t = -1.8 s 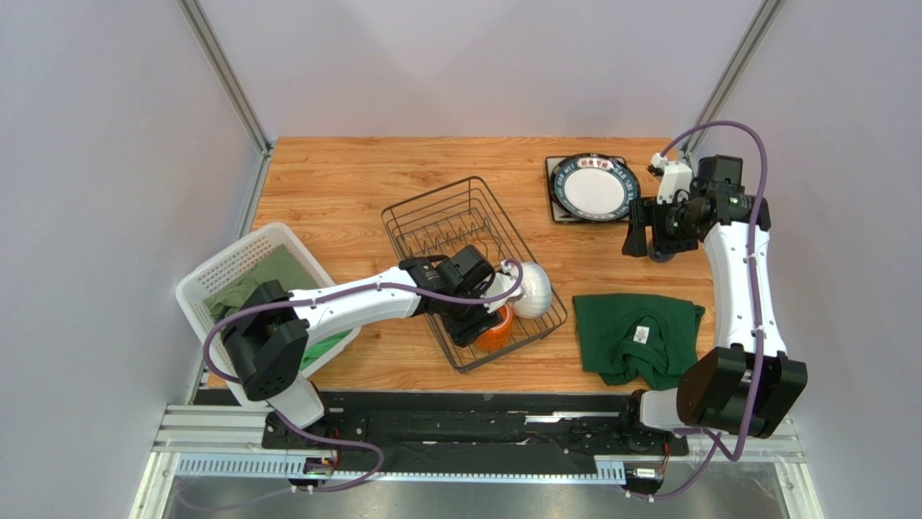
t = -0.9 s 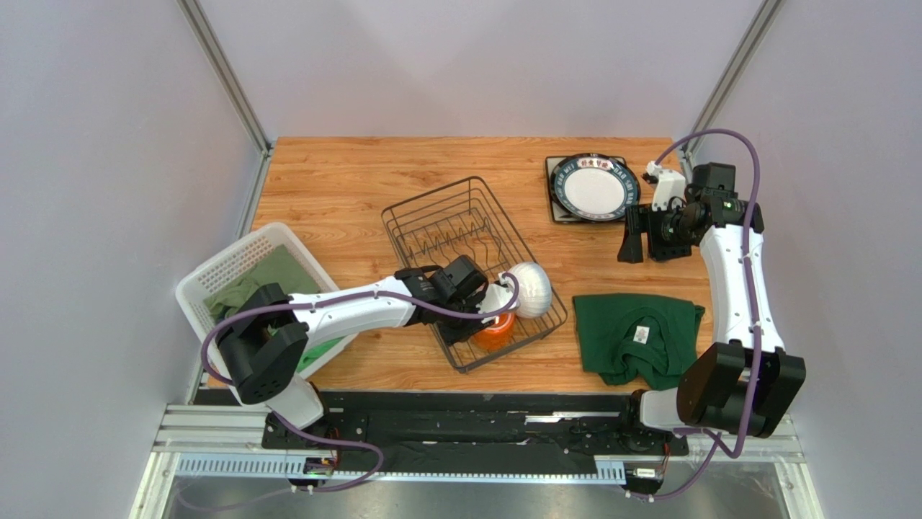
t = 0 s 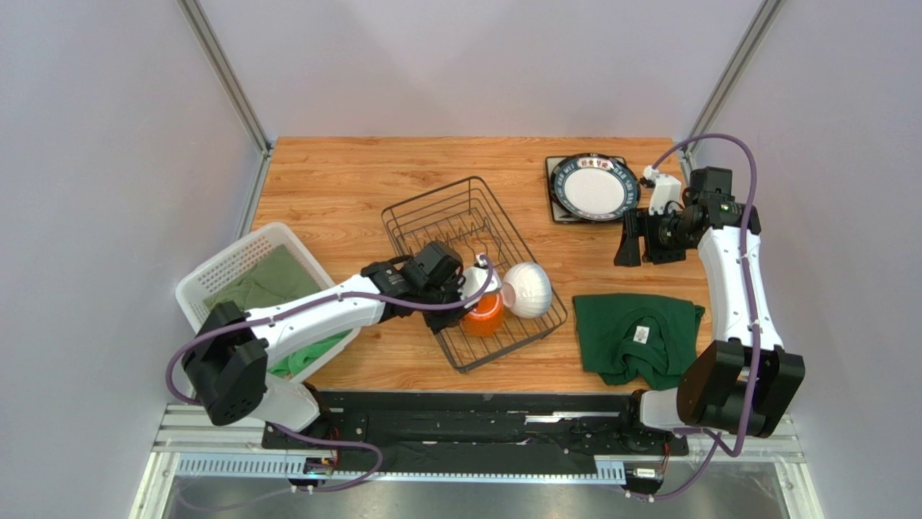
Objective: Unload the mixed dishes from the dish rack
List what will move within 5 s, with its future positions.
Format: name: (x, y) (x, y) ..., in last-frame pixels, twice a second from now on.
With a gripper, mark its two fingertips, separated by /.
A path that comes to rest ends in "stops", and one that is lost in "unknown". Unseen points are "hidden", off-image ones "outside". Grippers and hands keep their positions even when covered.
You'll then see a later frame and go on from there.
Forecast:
orange mug: (484, 313) (480, 277) (491, 242) (500, 216) (503, 208) (502, 212) (502, 211) (500, 205) (507, 202) (533, 190) (587, 203)
robot's left gripper: (455, 319)/(457, 324) (450, 286)/(452, 291) (476, 264)/(477, 269) (493, 245)/(493, 249) (499, 242)/(498, 245) (498, 247)/(498, 250) (500, 246)/(500, 249) (500, 242)/(500, 244) (490, 237)/(490, 257) (471, 234)/(481, 262) (459, 242)/(473, 268)
robot's right gripper: (615, 262)/(641, 259) (591, 243)/(612, 237) (542, 226)/(552, 213) (523, 235)/(529, 214) (518, 230)/(523, 208) (512, 219)/(518, 199) (501, 208)/(503, 199) (497, 199)/(498, 197) (498, 204)/(499, 202) (548, 180)/(550, 179) (605, 207)/(608, 206)

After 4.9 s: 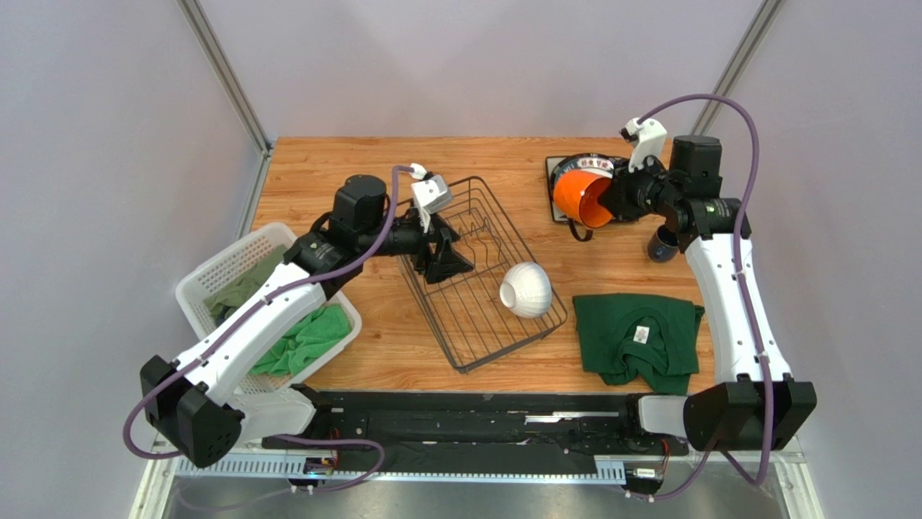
orange mug: (583, 198) (612, 240) (617, 241) (617, 244) (622, 244) stops
robot's left gripper: (460, 238)/(474, 266) (452, 255)/(465, 281) (452, 257)/(464, 283) (454, 260)/(465, 286) (455, 261)/(466, 287) (456, 262)/(466, 287) (456, 263)/(467, 288) (457, 265)/(467, 290) (457, 267)/(467, 292) (455, 268)/(466, 292) (445, 261)/(461, 293)
robot's right gripper: (600, 198)/(603, 198) (628, 243)/(630, 243) (633, 243)/(635, 243) (632, 247)/(634, 246) (638, 247)/(640, 246) (642, 244)/(644, 244) (641, 242)/(643, 241) (637, 241)/(647, 238) (637, 235)/(652, 231) (632, 212)/(652, 206) (560, 256)/(583, 239)

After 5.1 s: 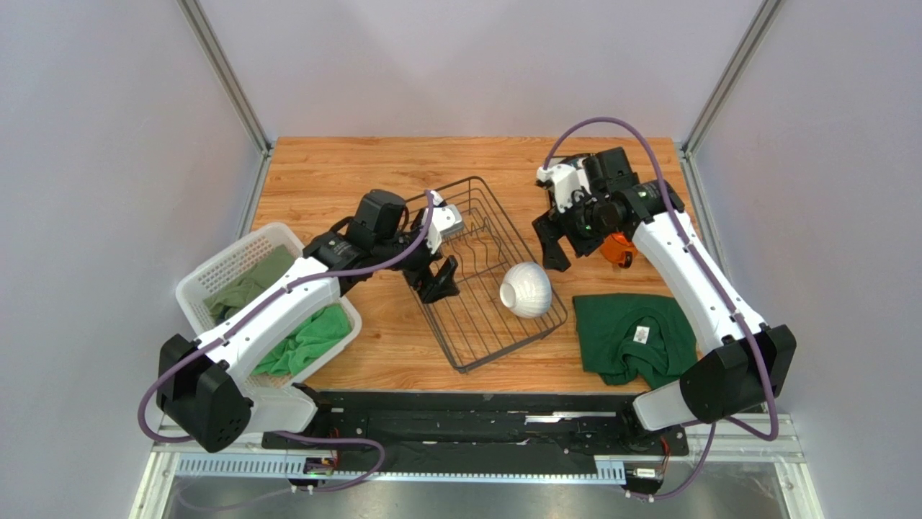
robot's left gripper: (442, 259)/(459, 291) (431, 251)/(450, 285) (422, 250)/(442, 284) stops
robot's right gripper: (546, 265)/(573, 244) (525, 286)/(554, 260) (518, 297)/(546, 272) (516, 298)/(544, 273) stops

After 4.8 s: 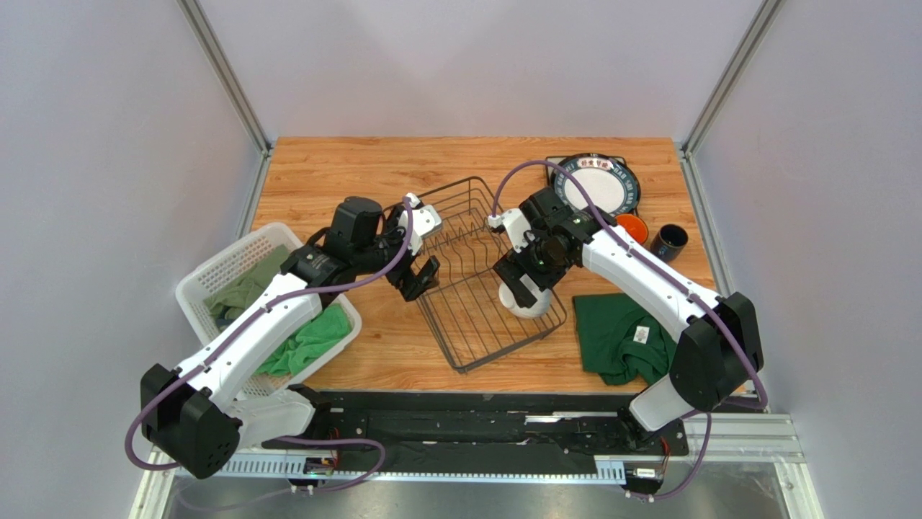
white bowl: (526, 290) (526, 290) (526, 290) (525, 290) (524, 291) (521, 293) (516, 293) (507, 288) (524, 290) (514, 287) (522, 239)
robot's left gripper: (417, 248)/(438, 281) (418, 248)/(439, 282) (418, 248)/(439, 282) (418, 248)/(439, 282) (417, 248)/(438, 281) (415, 247)/(436, 279) (410, 246)/(433, 278) (410, 246)/(433, 278) (410, 246)/(433, 278) (404, 242)/(428, 274) (388, 231)/(415, 262)
robot's right gripper: (519, 305)/(544, 279) (520, 304)/(547, 278) (520, 303)/(547, 277) (519, 304)/(544, 278) (518, 306)/(542, 279) (515, 308)/(537, 282) (515, 311)/(529, 294) (515, 308)/(521, 300) (513, 305)/(513, 305) (504, 306)/(504, 306) (501, 259)/(501, 259)

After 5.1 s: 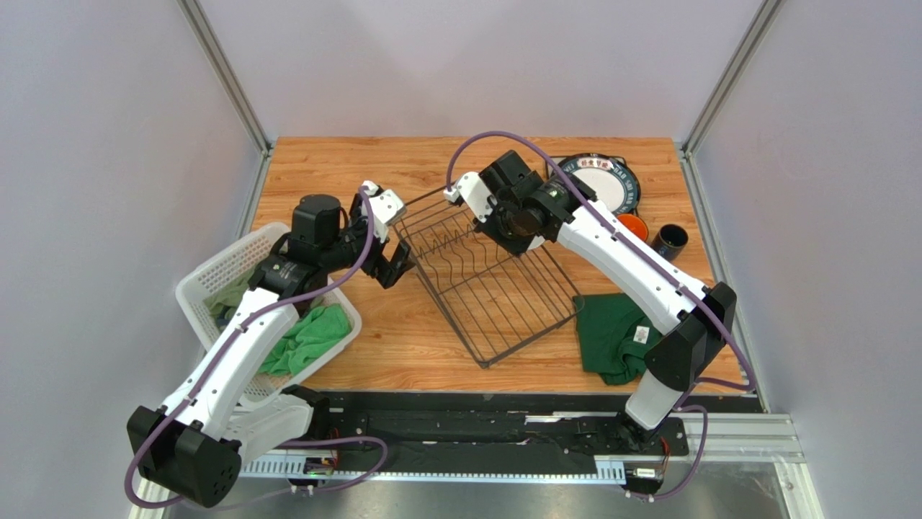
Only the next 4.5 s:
white bowl: (524, 228) hidden (588, 208) (583, 220) (578, 232) stops
robot's left gripper: (388, 231)/(415, 262) (390, 232)/(416, 263) (393, 234)/(418, 264) (393, 234)/(418, 265) (393, 235)/(418, 265) (393, 235)/(418, 265) (393, 235)/(418, 265) (393, 235)/(418, 265) (385, 228)/(414, 257) (344, 191)/(384, 210)
robot's right gripper: (509, 246)/(509, 246) (559, 216)/(559, 216) (573, 223)/(573, 223) (564, 237)/(564, 237) (562, 248)/(562, 248) (562, 254)/(562, 254) (560, 258)/(565, 253) (561, 248)/(571, 237) (559, 224)/(591, 199) (593, 188)/(638, 179)

